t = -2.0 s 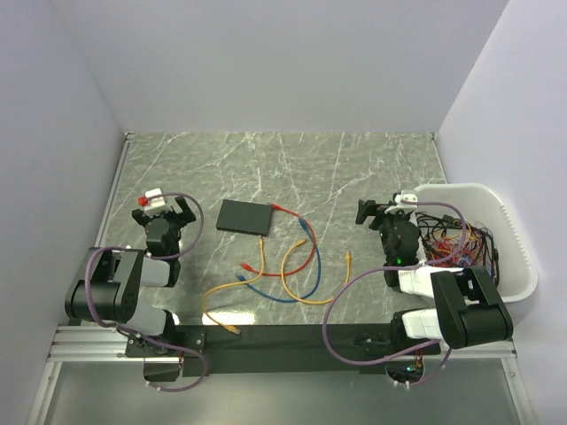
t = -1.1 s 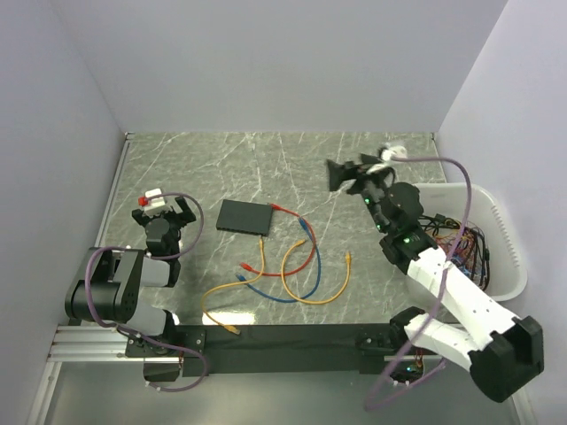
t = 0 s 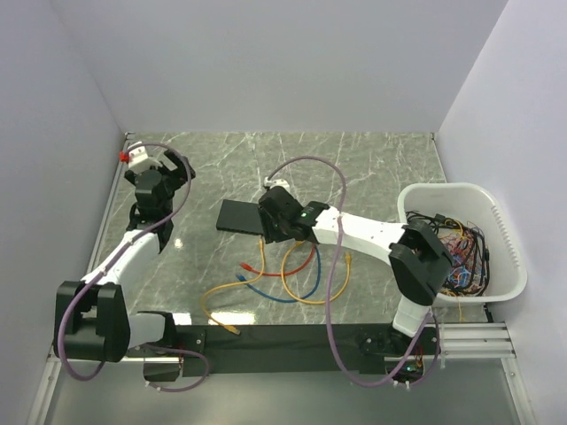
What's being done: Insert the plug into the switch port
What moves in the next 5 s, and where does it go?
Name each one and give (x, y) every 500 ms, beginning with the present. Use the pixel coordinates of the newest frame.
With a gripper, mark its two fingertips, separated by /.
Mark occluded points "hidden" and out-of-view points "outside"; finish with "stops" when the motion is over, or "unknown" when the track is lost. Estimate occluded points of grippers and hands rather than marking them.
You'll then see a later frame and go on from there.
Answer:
black network switch: (245, 217) (245, 217) (245, 217) (236, 220) (227, 222) stops
yellow ethernet cable: (232, 285) (232, 285) (232, 285) (232, 285) (232, 285) (232, 285) (232, 285) (234, 286) (246, 300) (260, 303) (275, 295)
robot's left gripper: (158, 171)/(184, 158) (196, 199)/(218, 188) (218, 216)/(238, 207) (213, 231)/(234, 221) (197, 229)/(220, 215) (171, 216)/(192, 197) (173, 220)/(193, 202) (170, 222)/(191, 204) (174, 219)/(195, 203) (206, 196)/(220, 195) (219, 195)/(226, 203)
robot's right gripper: (267, 236)/(279, 233) (260, 225)/(281, 223) (259, 222)/(277, 223) (244, 210)/(259, 211) (234, 211)/(250, 209) (253, 196)/(271, 193) (260, 251)/(273, 247) (261, 251)/(268, 249) (258, 258)/(258, 258) (231, 253)/(231, 253) (248, 241)/(248, 241)

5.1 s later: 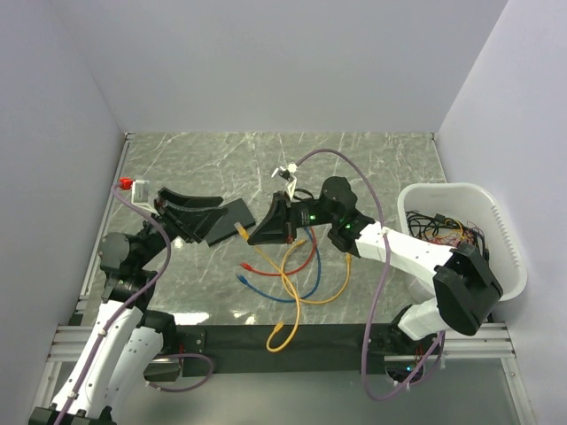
yellow ethernet cable: (278, 293) (281, 293) (281, 294) (281, 278) (284, 272) (285, 270) (285, 270) (285, 270) (285, 270) (285, 270) (284, 282)
robot's left gripper: (221, 197)/(227, 205) (229, 205)/(233, 216) (243, 215)/(245, 220) (244, 205)/(244, 205) (240, 203)/(241, 203) (240, 205)/(240, 205) (240, 207)/(240, 207) (239, 209)/(239, 209) (239, 209)/(239, 209) (239, 209)/(239, 209) (208, 210)/(223, 199)
robot's right gripper: (248, 240)/(248, 240) (249, 240)/(249, 240) (247, 236)/(247, 236) (246, 223)/(252, 211) (247, 219)/(257, 210) (241, 221)/(250, 214) (239, 217)/(242, 214) (238, 219)/(241, 216) (237, 220)/(242, 216) (238, 220)/(239, 219) (236, 240)/(237, 239)

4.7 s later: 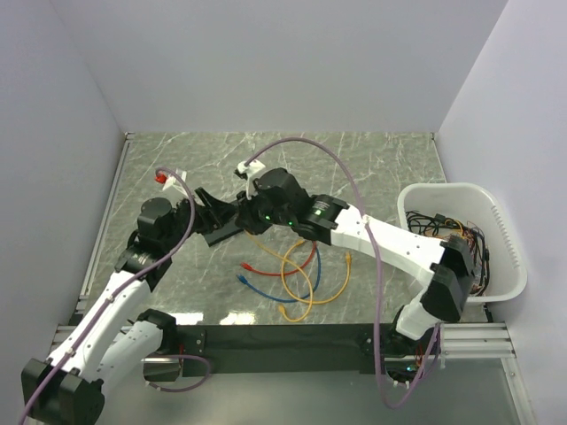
yellow ethernet cable: (285, 271) (284, 292) (270, 290) (256, 288) (254, 287) (255, 286) stops
robot's left gripper: (226, 210)/(239, 206) (197, 205)/(211, 192) (196, 212)/(209, 198) (201, 212)/(212, 200) (201, 217)/(212, 206) (200, 215)/(211, 203) stops
robot's right gripper: (237, 223)/(239, 222) (237, 255)/(239, 254) (227, 269)/(229, 268) (222, 259)/(224, 258) (226, 254)/(227, 254) (225, 256)/(227, 255) (223, 256)/(225, 255) (223, 258)/(224, 258) (221, 259)/(223, 258) (220, 256)/(222, 255) (221, 252)/(222, 251)

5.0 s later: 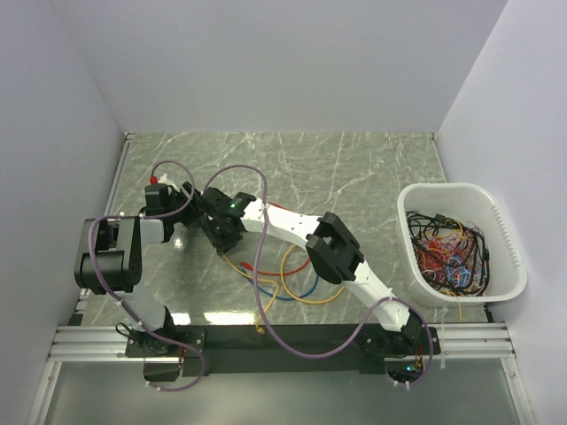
black network switch: (221, 221) (223, 221) (225, 220) (228, 219) (230, 217) (233, 216) (234, 215) (228, 214) (220, 213) stops
yellow ethernet cable: (255, 282) (250, 286) (252, 286) (257, 286) (262, 283) (265, 281) (268, 276) (268, 273) (271, 256) (269, 248) (270, 252)
red ethernet cable: (289, 247) (289, 247) (291, 245) (295, 242) (298, 241) (303, 237) (308, 233) (310, 231) (314, 226) stops
blue ethernet cable: (292, 269) (292, 269) (295, 268) (298, 266) (302, 264) (308, 259) (311, 256) (311, 254) (312, 248) stops
robot's left gripper: (203, 212)/(215, 202) (204, 211)/(216, 201) (210, 213)/(222, 204) (211, 213)/(224, 204) (213, 212)/(227, 204) (216, 213)/(230, 207) (218, 210)/(232, 205) (211, 213)/(227, 206) (195, 220)/(212, 210) (198, 206)/(214, 197) (216, 189)/(231, 183)
robot's right gripper: (221, 252)/(222, 251) (221, 253)/(223, 252) (232, 250)/(233, 249) (232, 250)/(234, 250) (235, 249)/(236, 248) (239, 246)/(240, 245) (240, 241)/(241, 240) (238, 240)/(239, 239) (224, 233)/(230, 228) (218, 225)/(226, 218) (289, 186)/(303, 185)

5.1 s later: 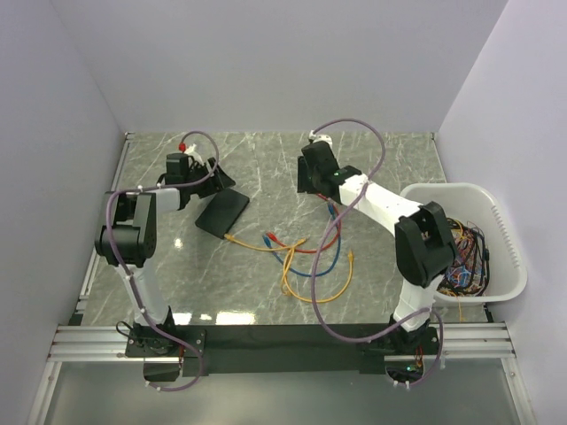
black network switch: (222, 213) (227, 218) (231, 222) stops
yellow ethernet cable: (270, 252) (267, 267) (264, 278) (262, 280) (262, 280) (259, 282) stops
red ethernet cable: (315, 225) (315, 225) (315, 225) (295, 231) (299, 216) (295, 238) (292, 245) (291, 246) (289, 245) stops
blue ethernet cable: (312, 247) (312, 247) (312, 247) (297, 255) stops
robot's left gripper: (220, 188)/(234, 182) (232, 198)/(245, 193) (232, 191)/(246, 187) (230, 189)/(244, 185) (230, 172)/(243, 169) (240, 168)/(250, 169) (255, 174)/(263, 175) (260, 170)/(266, 173) (260, 171)/(262, 173) (256, 164)/(257, 164) (253, 168)/(254, 168)
robot's right gripper: (300, 186)/(314, 186) (305, 190)/(321, 189) (304, 190)/(317, 190) (310, 190)/(311, 190) (305, 157)/(306, 157) (276, 175)/(276, 174) (266, 185)/(267, 184) (263, 187)/(264, 186) (263, 185)/(263, 185) (266, 179)/(276, 171) (255, 179)/(267, 170)

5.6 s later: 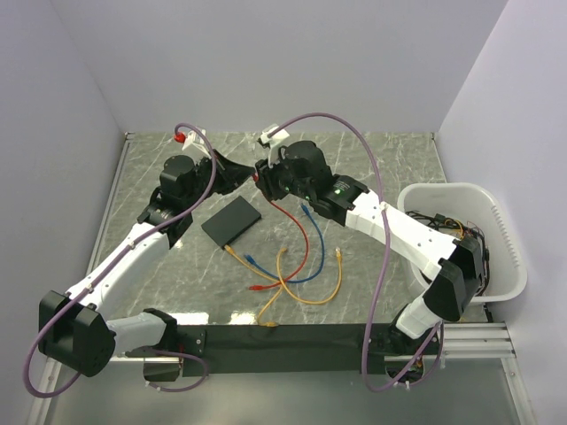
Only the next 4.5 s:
yellow ethernet cable: (309, 278) (309, 278) (309, 278) (309, 279) (310, 281) (322, 296) (320, 292) (319, 289) stops
red ethernet cable: (286, 243) (286, 243) (286, 243) (286, 246) (288, 255) (299, 298) (288, 293) (286, 289) (283, 286) (282, 283)
robot's left gripper: (252, 169)/(253, 169) (251, 169)/(251, 169) (252, 169)/(252, 169) (251, 170)/(252, 169) (221, 177)/(234, 167) (206, 191)/(217, 182) (212, 198)/(222, 190) (213, 202)/(222, 195) (215, 203)/(224, 196) (217, 206)/(225, 199)
robot's right gripper: (256, 184)/(264, 178) (255, 183)/(261, 178) (254, 183)/(258, 180) (254, 182)/(257, 181) (261, 205)/(263, 204) (247, 257)/(248, 255) (238, 254)/(240, 252) (239, 253)/(241, 252) (239, 247)/(240, 246) (238, 246)/(239, 245)

